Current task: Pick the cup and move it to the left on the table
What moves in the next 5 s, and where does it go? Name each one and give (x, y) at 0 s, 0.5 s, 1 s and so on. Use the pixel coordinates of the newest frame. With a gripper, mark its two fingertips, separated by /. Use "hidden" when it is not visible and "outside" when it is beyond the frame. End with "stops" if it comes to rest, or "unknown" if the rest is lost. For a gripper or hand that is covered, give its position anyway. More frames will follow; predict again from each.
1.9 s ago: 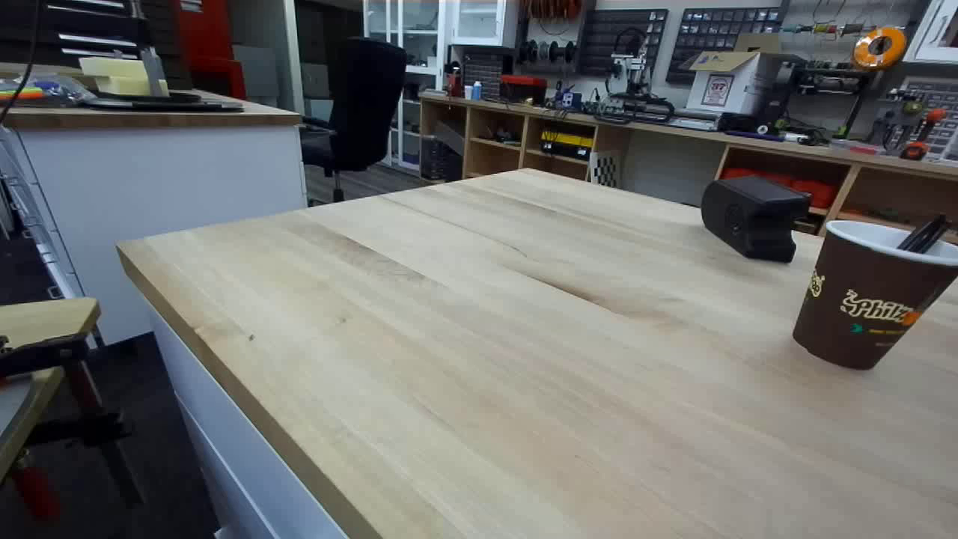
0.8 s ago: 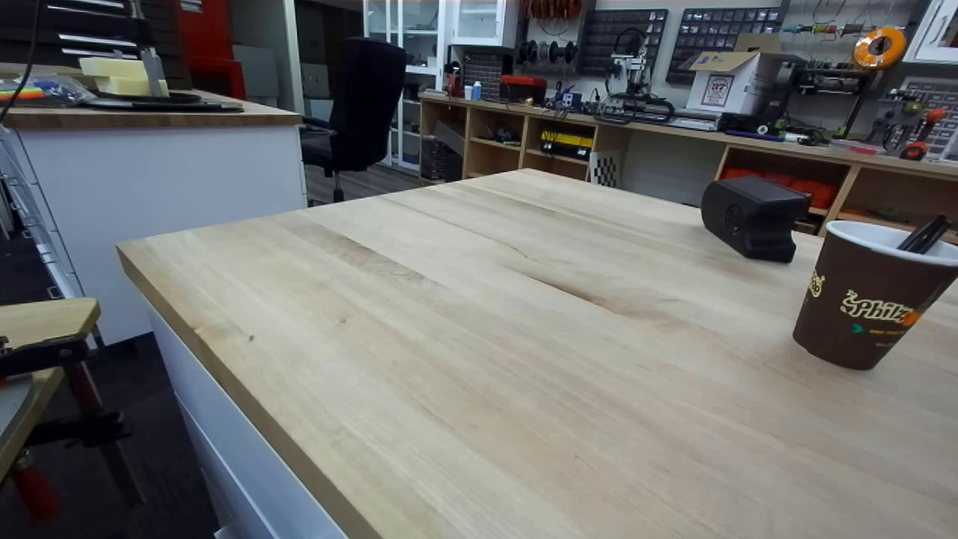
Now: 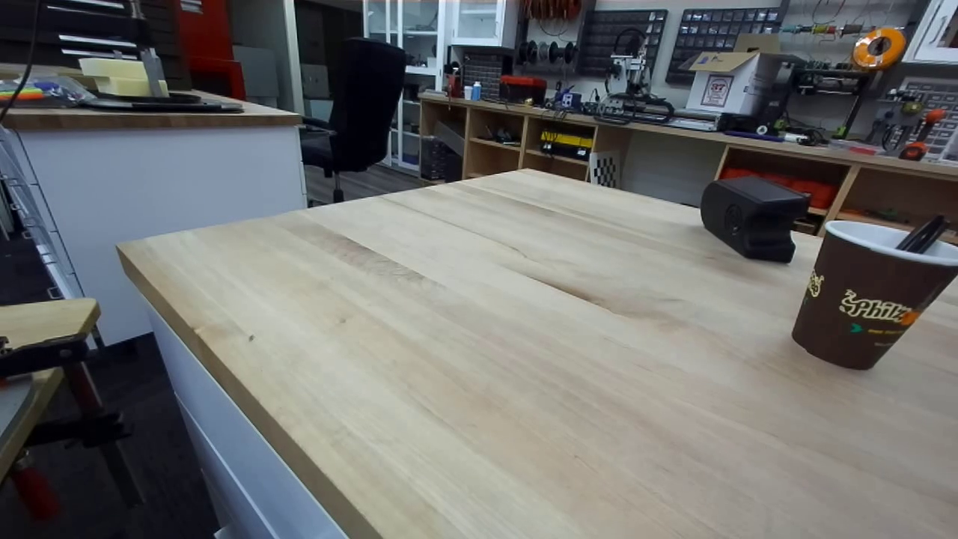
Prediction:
black robot gripper: outside outside outside outside outside outside outside (819, 117)/(957, 123) (847, 150)/(957, 165) (800, 183)/(954, 208) (729, 228)/(900, 265)

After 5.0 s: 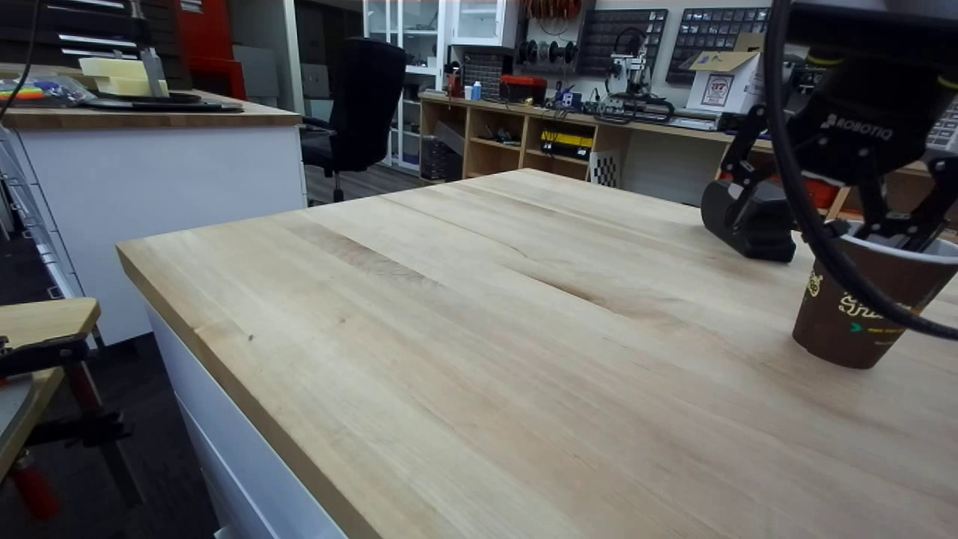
brown paper coffee cup: (870, 295) (837, 285) (823, 279) (776, 268) (734, 238) (707, 189) (672, 158) (608, 178) (548, 177) (493, 176) (453, 179)
black marker: (883, 279) (856, 270) (845, 268) (807, 263) (757, 231) (721, 180) (682, 149) (616, 172) (554, 171) (499, 170) (461, 172)
black robot gripper: (729, 228)/(900, 265) (735, 250)/(825, 270) (762, 253)/(793, 261) (732, 238)/(755, 243) (694, 209)/(713, 212) (667, 162)/(682, 164) (636, 135)/(649, 137) (578, 160)/(590, 162) (520, 158)/(532, 160) (465, 156)/(477, 158) (425, 159)/(437, 159)

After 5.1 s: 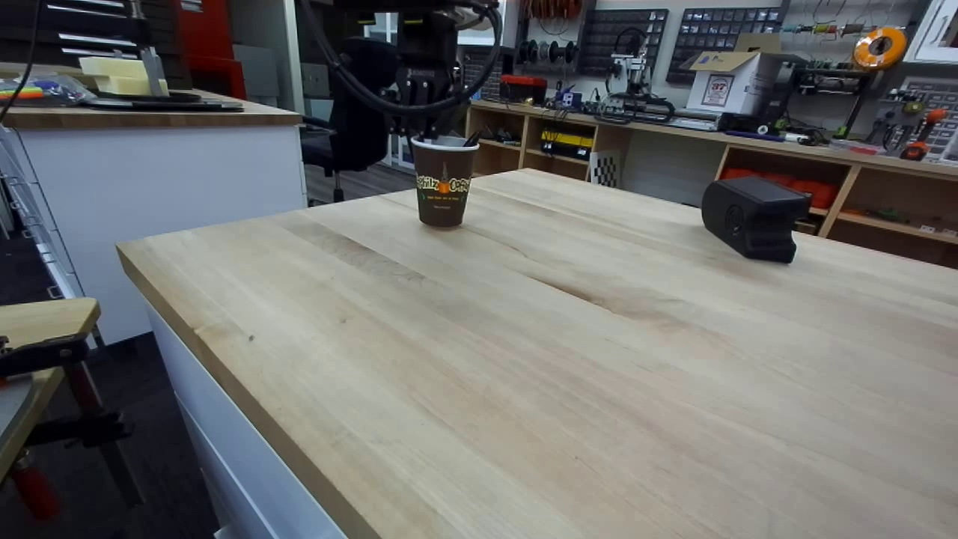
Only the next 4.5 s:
brown paper coffee cup: (443, 181) (421, 184) stops
black marker: (452, 174) (430, 176) stops
black robot gripper: (415, 160)/(427, 160) (392, 163)/(404, 163) (383, 165)/(409, 163) (379, 158)/(427, 150) (388, 133)/(441, 121) (402, 106)/(453, 86) (399, 79)/(431, 58) (398, 57)/(409, 34) outside outside

